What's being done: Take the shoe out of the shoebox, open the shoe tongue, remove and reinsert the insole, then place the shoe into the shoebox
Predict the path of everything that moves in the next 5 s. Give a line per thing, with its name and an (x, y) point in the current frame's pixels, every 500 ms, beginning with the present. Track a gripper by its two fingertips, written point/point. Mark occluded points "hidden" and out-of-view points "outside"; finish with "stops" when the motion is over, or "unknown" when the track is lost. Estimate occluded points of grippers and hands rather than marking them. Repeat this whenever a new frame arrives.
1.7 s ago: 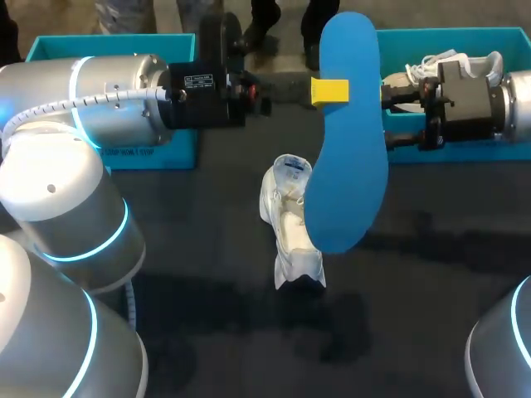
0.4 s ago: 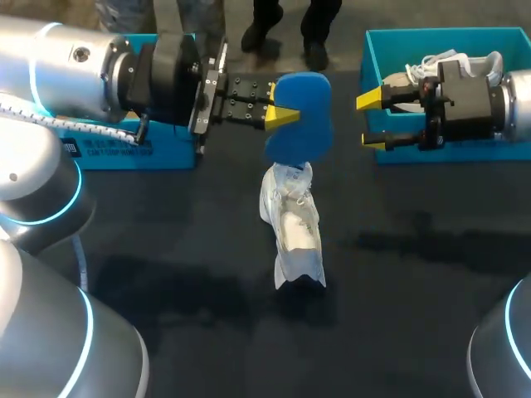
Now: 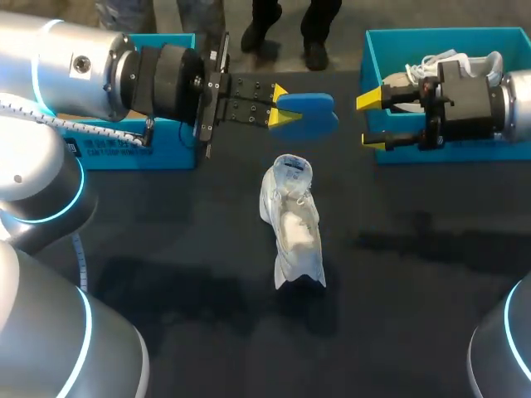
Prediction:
black and blue insole: (304, 115) (304, 118) (304, 129) (309, 144) (323, 140) (329, 133) (333, 137) (337, 145) (331, 154) (328, 160) (327, 162)
robot's left gripper: (302, 111)/(302, 114) (299, 115)/(299, 117) (301, 140)/(300, 141) (307, 162)/(306, 163) (327, 157)/(326, 158) (332, 151)/(332, 152) (336, 152)/(329, 166) (320, 138)/(296, 176) (305, 98)/(271, 140) (318, 78)/(272, 116) (341, 65)/(286, 95)
robot's right gripper: (357, 107)/(362, 138) (356, 107)/(362, 138) (357, 102)/(361, 135) (345, 95)/(350, 130) (332, 99)/(337, 131) (331, 114)/(332, 122) (333, 120)/(333, 122) (339, 131)/(339, 132) (332, 141)/(333, 143) (330, 146)/(330, 147) (328, 146)/(329, 148)

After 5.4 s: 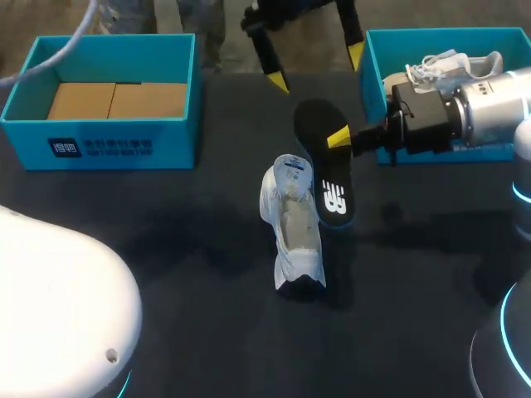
black and blue insole: (326, 162) (328, 162) (327, 162) (329, 162) (338, 162) (344, 162) (346, 159) (349, 158) (348, 159) (345, 160) (342, 163)
robot's left gripper: (350, 68)/(290, 88) (353, 75)/(292, 80) (362, 76)/(302, 76) (369, 69)/(308, 77) (357, 76)/(298, 93) (337, 83)/(285, 110) (318, 98)/(276, 128) (311, 107)/(282, 142) (308, 116)/(291, 153) (306, 121)/(294, 158) (309, 121)/(300, 157)
robot's right gripper: (328, 145)/(329, 147) (329, 146)/(329, 148) (329, 146)/(329, 147) (330, 145)/(330, 147) (339, 144)/(339, 146) (346, 145)/(346, 147) (346, 141)/(346, 142) (350, 141)/(350, 142) (352, 142)/(352, 144) (350, 139)/(350, 141) (342, 145)/(342, 146)

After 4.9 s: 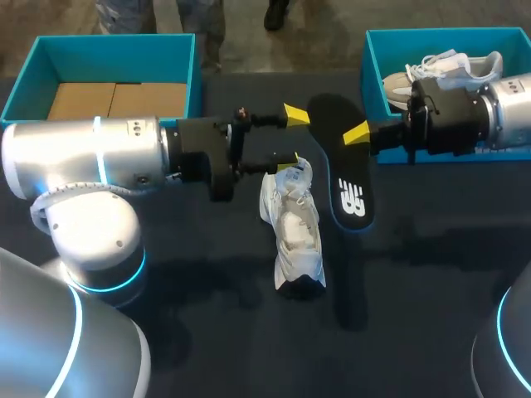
black and blue insole: (344, 160) (336, 169) (334, 170) (330, 173) (322, 182) (310, 182) (309, 183) (293, 184) (278, 189) (275, 199) (276, 203)
robot's left gripper: (307, 121)/(297, 157) (323, 115)/(315, 150) (328, 130)/(325, 144) (328, 140)/(327, 143) (323, 150)/(323, 153) (314, 159)/(313, 162) (313, 160)/(313, 163) (312, 167)/(312, 170) (291, 174)/(291, 177) (291, 191)/(291, 195) (292, 192)/(293, 195)
robot's right gripper: (344, 142)/(345, 143) (334, 151)/(334, 152) (333, 150)/(333, 152) (333, 148)/(333, 154) (348, 132)/(353, 161) (363, 136)/(373, 146) (366, 138)/(377, 147) (364, 141)/(377, 141) (358, 178)/(377, 155) (352, 231)/(369, 206) (350, 241)/(367, 217)

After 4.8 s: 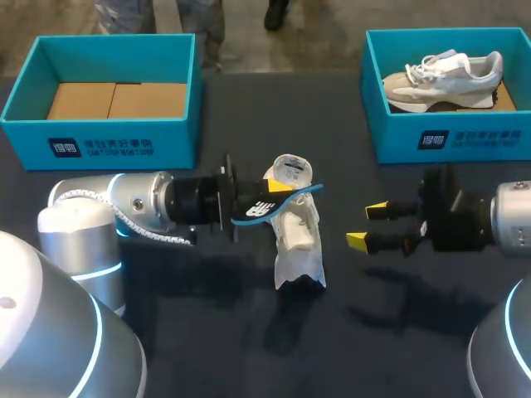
black and blue insole: (276, 203) (276, 203) (275, 210) (272, 217) (272, 219) (274, 220) (276, 220) (286, 221) (288, 224) (291, 225) (293, 225)
robot's left gripper: (293, 192)/(293, 195) (293, 192)/(293, 195) (291, 199)/(291, 203) (284, 210)/(285, 213) (284, 215)/(285, 218) (281, 218)/(281, 221) (286, 218)/(286, 220) (295, 219)/(295, 222) (294, 223)/(295, 225) stops
robot's right gripper: (349, 239)/(366, 215) (350, 240)/(367, 216) (351, 246)/(368, 216) (349, 243)/(363, 205) (342, 240)/(352, 203) (339, 234)/(342, 197) (339, 235)/(342, 197) (341, 238)/(342, 200) stops

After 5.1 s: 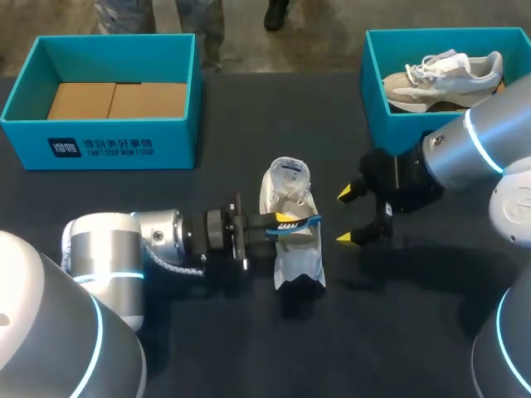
robot's left gripper: (296, 224)/(296, 226) (296, 223)/(296, 225) (296, 218)/(297, 229) (299, 210)/(301, 232) (297, 228)/(297, 231) (300, 222)/(300, 225) (296, 223)/(296, 226) (297, 218)/(298, 235) (296, 229)/(296, 231) (295, 224)/(294, 227) (298, 216)/(298, 234)

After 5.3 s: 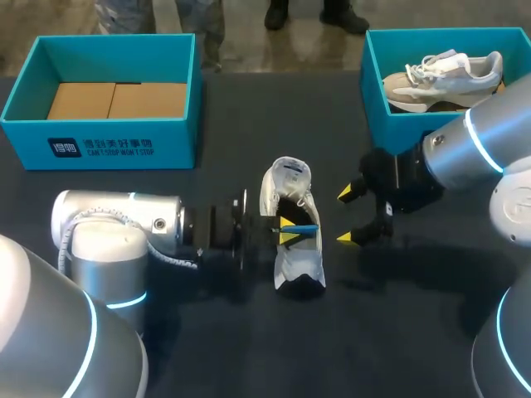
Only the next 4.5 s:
robot's left gripper: (298, 231)/(298, 233) (298, 227)/(298, 229) (304, 214)/(304, 233) (299, 233)/(299, 236) (301, 227)/(301, 230) (306, 214)/(305, 232) (304, 233)/(303, 236) (304, 229)/(304, 232) (303, 206)/(301, 242) (294, 200)/(292, 236)

